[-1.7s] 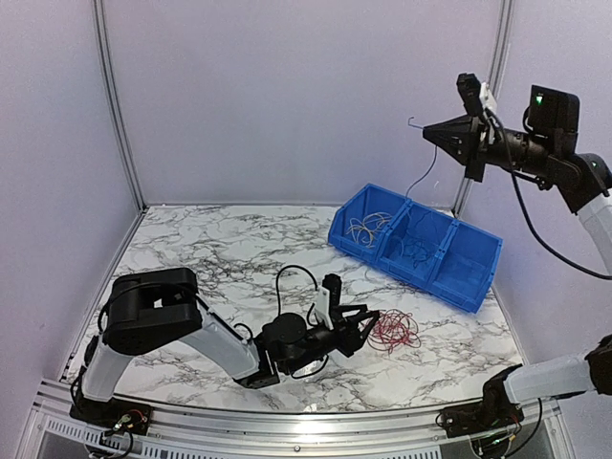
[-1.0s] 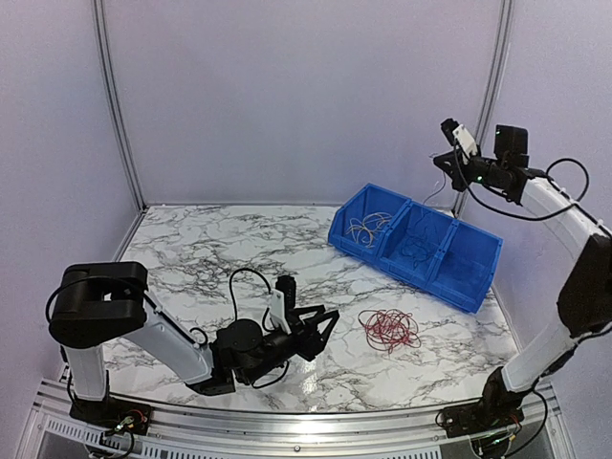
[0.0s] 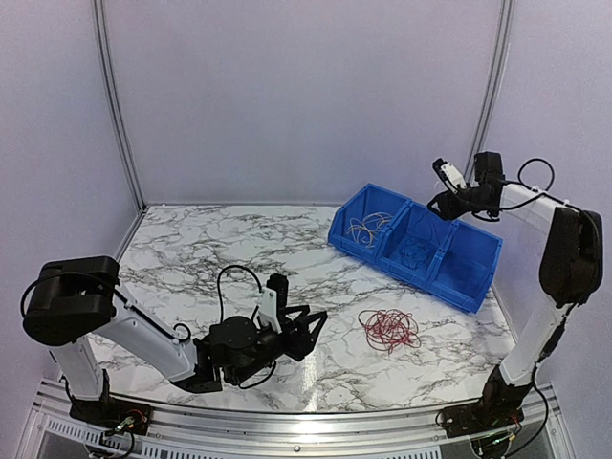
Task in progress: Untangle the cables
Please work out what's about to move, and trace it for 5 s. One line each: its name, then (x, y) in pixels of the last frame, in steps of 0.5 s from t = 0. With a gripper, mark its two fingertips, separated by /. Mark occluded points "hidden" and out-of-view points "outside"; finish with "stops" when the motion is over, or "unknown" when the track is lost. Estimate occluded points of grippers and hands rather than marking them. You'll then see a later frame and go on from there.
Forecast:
red cable: (389, 328) (389, 328) (389, 328) (389, 328) (389, 328) (389, 328) (389, 327) (385, 325) (394, 331) (394, 347) (393, 353)
red cable: (392, 331) (392, 331) (392, 331) (392, 331) (392, 331) (392, 331) (391, 331) (389, 333) (398, 356) (397, 368) (396, 370)
robot's left gripper: (309, 309)/(326, 316) (308, 311)/(325, 317) (293, 311)/(313, 318) (341, 299)/(360, 310) (360, 316)/(374, 323) (368, 320)/(376, 324) (369, 322)/(370, 323) (371, 300)/(372, 300) (395, 265)/(396, 266) (386, 324)/(386, 324) (386, 323)/(386, 323)
robot's right gripper: (429, 207)/(441, 201) (428, 227)/(434, 224) (432, 219)/(444, 213) (403, 279)/(410, 268) (403, 274)/(409, 263) (404, 274)/(411, 263) (404, 275)/(411, 264) (405, 274)/(411, 264) (418, 232)/(426, 218) (424, 272)/(422, 239) (407, 321)/(399, 294)

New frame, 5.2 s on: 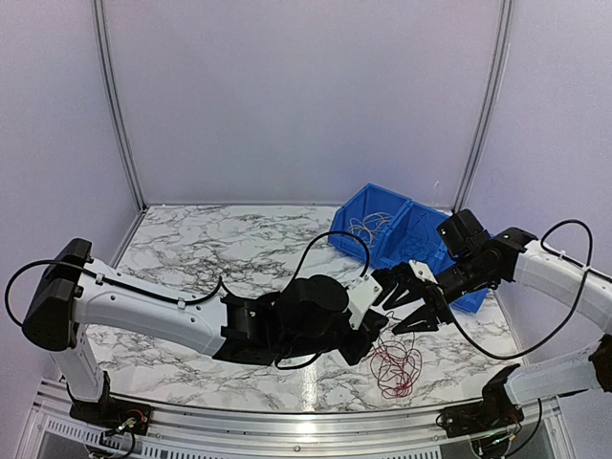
red cable: (393, 353) (393, 350) (396, 322) (404, 268) (411, 214) (443, 161) (432, 178) (385, 237) (367, 259) (353, 269) (361, 246)
robot's left gripper: (385, 321)/(385, 322) (372, 300)/(380, 307) (379, 293)/(388, 298) (370, 318)/(373, 320) (367, 328)/(368, 328) (350, 341)/(350, 341) (333, 338)/(343, 345) (318, 273)/(347, 285) (343, 240)/(370, 243) (312, 226)/(331, 224) (236, 255)/(253, 252)
robot's right gripper: (393, 331)/(385, 308) (386, 306)/(386, 306) (389, 276)/(389, 276) (434, 155)/(434, 155) (459, 82)/(459, 82) (462, 25)/(462, 25) (444, 41)/(444, 41) (394, 172)/(394, 172) (377, 184)/(377, 184) (373, 197)/(373, 197) (399, 152)/(399, 152)

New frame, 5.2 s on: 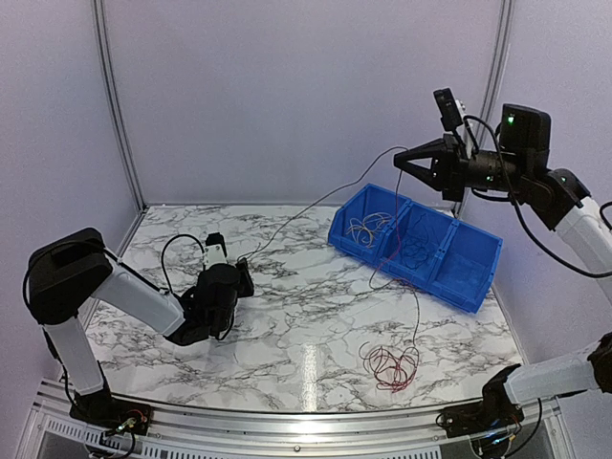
red cable: (381, 240) (384, 216) (456, 198) (433, 188) (479, 211) (490, 227) (480, 242) (488, 225) (510, 198) (500, 228) (495, 236)
robot's left gripper: (227, 264)/(245, 260) (217, 283)/(236, 279) (222, 285)/(241, 285) (237, 292)/(256, 297) (239, 294)/(258, 300) (240, 297)/(258, 303) (243, 303)/(262, 309) (251, 303)/(269, 309) (254, 303)/(273, 310) (256, 305)/(274, 312) (256, 307)/(275, 314)
robot's right gripper: (396, 159)/(396, 159) (417, 121)/(417, 120) (451, 75)/(451, 75) (463, 113)/(463, 113) (503, 111)/(503, 111) (529, 157)/(529, 157) (506, 195)/(506, 195) (519, 161)/(519, 161) (540, 116)/(540, 116) (524, 156)/(524, 156) (503, 204)/(503, 204)

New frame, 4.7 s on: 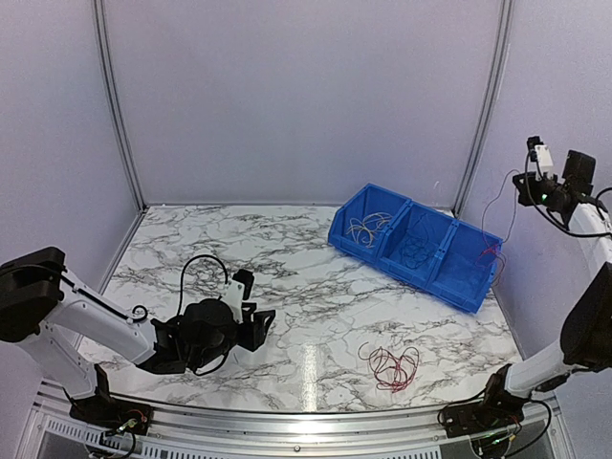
red cable: (494, 243) (495, 230) (494, 223) (491, 222) (491, 215) (487, 207) (476, 236) (468, 259) (465, 268) stops
robot's left gripper: (256, 307)/(274, 314) (257, 309)/(275, 316) (261, 309)/(279, 316) (262, 310)/(280, 317) (263, 312)/(281, 319) (265, 312)/(283, 320) (266, 313)/(284, 321) (266, 314)/(284, 322) (269, 314)/(287, 322) (301, 309)/(318, 316) (352, 347)/(363, 348)
robot's right gripper: (514, 179)/(514, 179) (506, 196)/(506, 196) (519, 156)/(519, 156) (519, 147)/(519, 147) (518, 139)/(518, 139) (517, 134)/(517, 134) (506, 178)/(506, 178) (476, 233)/(476, 233) (476, 234)/(490, 230) (422, 265)/(430, 252) (411, 280)/(418, 266)

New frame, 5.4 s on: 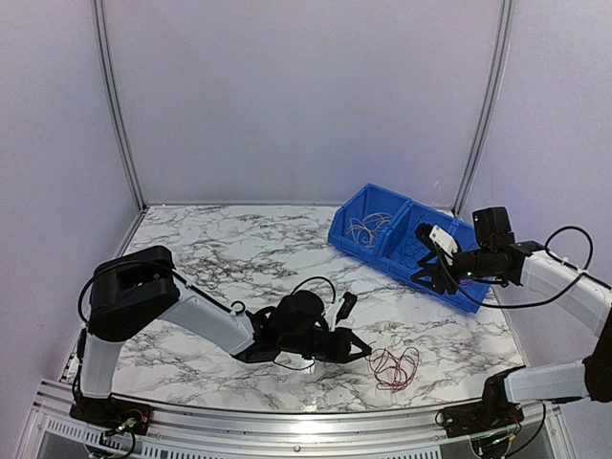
red cable: (392, 368) (351, 379) (283, 397) (327, 370) (339, 351) (347, 331) (348, 319) (335, 309) (328, 289) (330, 291) (333, 292)
robot's left gripper: (368, 352)/(369, 352) (388, 297)/(388, 297) (361, 252)/(361, 252) (358, 289)/(358, 290) (357, 280)/(357, 280) (313, 301)/(333, 316) (321, 317)/(338, 330) (315, 290)/(316, 290) (295, 323)/(295, 323) (297, 314)/(309, 321) (324, 301)/(339, 311)
robot's right gripper: (412, 278)/(419, 264) (412, 276)/(420, 262) (414, 233)/(417, 210) (394, 299)/(384, 267) (362, 305)/(358, 294) (361, 267)/(361, 267) (360, 258)/(360, 258) (365, 241)/(365, 241) (393, 162)/(393, 162) (398, 148)/(398, 147) (379, 194)/(379, 194)

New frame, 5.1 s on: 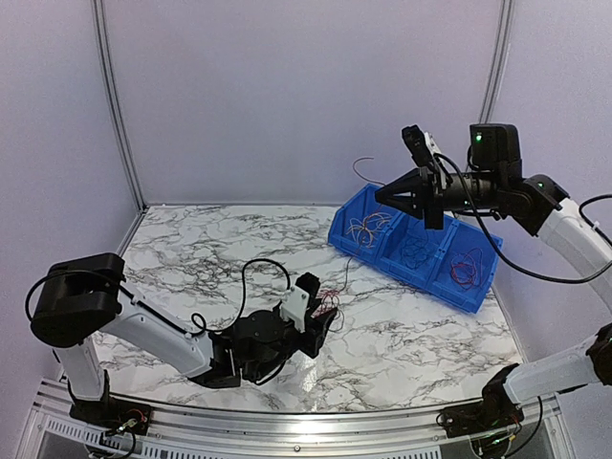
red cable: (334, 293) (345, 294) (356, 296) (358, 265) (380, 308) (392, 361) (380, 365) (368, 370) (367, 370) (364, 349) (361, 312)
robot's left gripper: (320, 302)/(335, 311) (324, 298)/(337, 305) (332, 285)/(344, 291) (341, 278)/(349, 281) (261, 263)/(265, 262) (294, 297)/(304, 301) (339, 332)/(348, 338) (362, 353)/(369, 360) (363, 348)/(369, 354) (366, 352)/(366, 352) (346, 290)/(346, 290)
robot's right gripper: (377, 195)/(377, 195) (375, 199)/(375, 199) (374, 202)/(374, 201) (375, 189)/(375, 189) (446, 106)/(446, 105) (378, 225)/(379, 221) (399, 271)/(404, 259) (401, 314)/(403, 305) (398, 309)/(400, 300) (397, 310)/(399, 301) (378, 279)/(379, 265)

